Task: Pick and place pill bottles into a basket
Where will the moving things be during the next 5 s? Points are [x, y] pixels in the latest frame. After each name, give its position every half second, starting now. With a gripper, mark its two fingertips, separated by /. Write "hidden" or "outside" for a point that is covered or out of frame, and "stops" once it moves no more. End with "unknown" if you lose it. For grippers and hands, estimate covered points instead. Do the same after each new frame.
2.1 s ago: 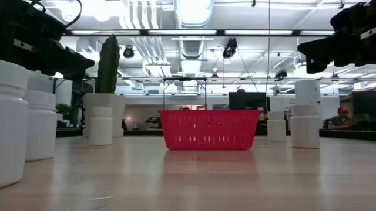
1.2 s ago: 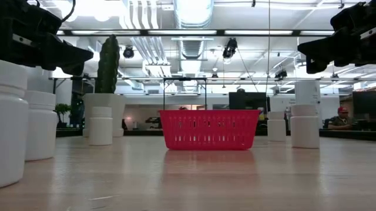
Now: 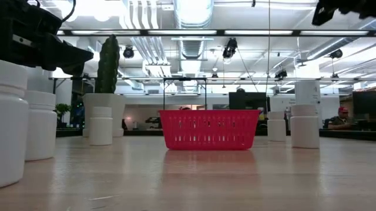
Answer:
robot's right gripper: outside outside outside outside [285, 2]/[285, 2] outside [297, 2]/[297, 2] [293, 11]/[293, 11] [292, 37]/[292, 37] [300, 57]/[300, 57] [298, 77]/[298, 77]

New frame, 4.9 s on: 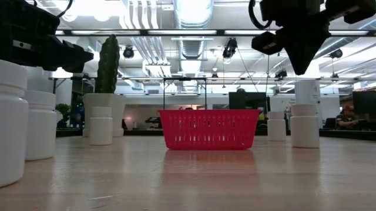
white pill bottle: [305, 126] [305, 126] [305, 126] [305, 126] [305, 126] [305, 126] [305, 126] [305, 126] [305, 126] [305, 126] [301, 118]
robot's right gripper: [299, 75]/[299, 75] [304, 90]/[304, 90] [300, 91]/[300, 91] [302, 91]/[298, 92] [306, 90]/[290, 93] [312, 90]/[288, 94] [315, 97]/[290, 101] [315, 114]/[289, 115] [314, 120]/[288, 120] [311, 121]/[291, 121] [304, 114]/[289, 115]

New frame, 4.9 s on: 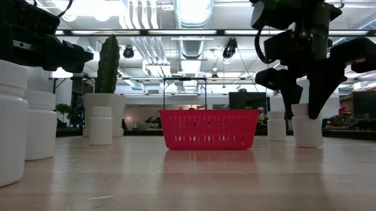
white pill bottle: [307, 125] [280, 90] [253, 65] [233, 88] [233, 102] [233, 115] [234, 120] [235, 124] stops
red plastic basket: [209, 130] [209, 130] [209, 130] [209, 130] [211, 129] [212, 129] [216, 129] [217, 129] stops
robot's right gripper: [308, 118]/[292, 119] [281, 82]/[268, 84] [254, 57]/[243, 60] [233, 80]/[223, 83] [228, 99]/[218, 100] [230, 106]/[220, 107] [233, 112]/[222, 112] [234, 112]/[222, 112] [236, 116]/[225, 114] stops

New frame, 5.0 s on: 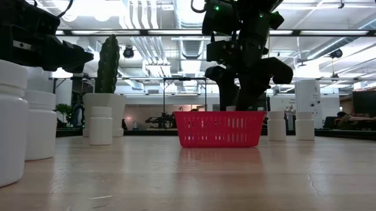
robot's right gripper: [236, 116]/[223, 113] [231, 109]/[218, 106] [233, 111]/[221, 107] [233, 110]/[220, 107] [239, 93]/[226, 93] [255, 76]/[244, 76] [266, 88]/[256, 90] [274, 102]/[264, 103] [273, 104]/[264, 105] [276, 113]/[266, 113] [278, 118]/[268, 118]

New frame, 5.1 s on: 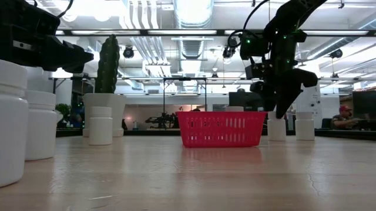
white pill bottle: [277, 126] [276, 126] [275, 126] [275, 118] [264, 100] [257, 83] [249, 85] [245, 92] [244, 95] [244, 102] [245, 112]
robot's right gripper: [277, 118]/[268, 118] [277, 122]/[267, 121] [274, 124]/[267, 124] [271, 115]/[265, 116] [261, 97]/[254, 99] [255, 75]/[246, 78] [247, 76]/[237, 78] [245, 88]/[235, 89] [243, 87]/[233, 88] [243, 92]/[233, 92] [241, 98]/[231, 98]

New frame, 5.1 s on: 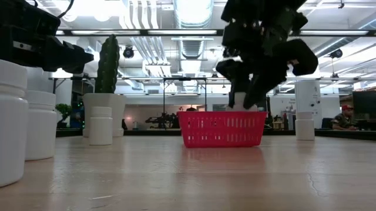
white pill bottle: [245, 114] [247, 122] [251, 122] [254, 125] stops
red plastic basket: [222, 129] [225, 129] [230, 130] stops
robot's right gripper: [243, 106]/[232, 105] [242, 111]/[231, 110] [249, 114]/[236, 113] [249, 113]/[236, 112] [248, 91]/[237, 92] [277, 97]/[267, 95] [289, 89]/[278, 89] [301, 98]/[289, 98] [302, 100]/[291, 102] [307, 106]/[297, 108] [306, 112]/[296, 113]

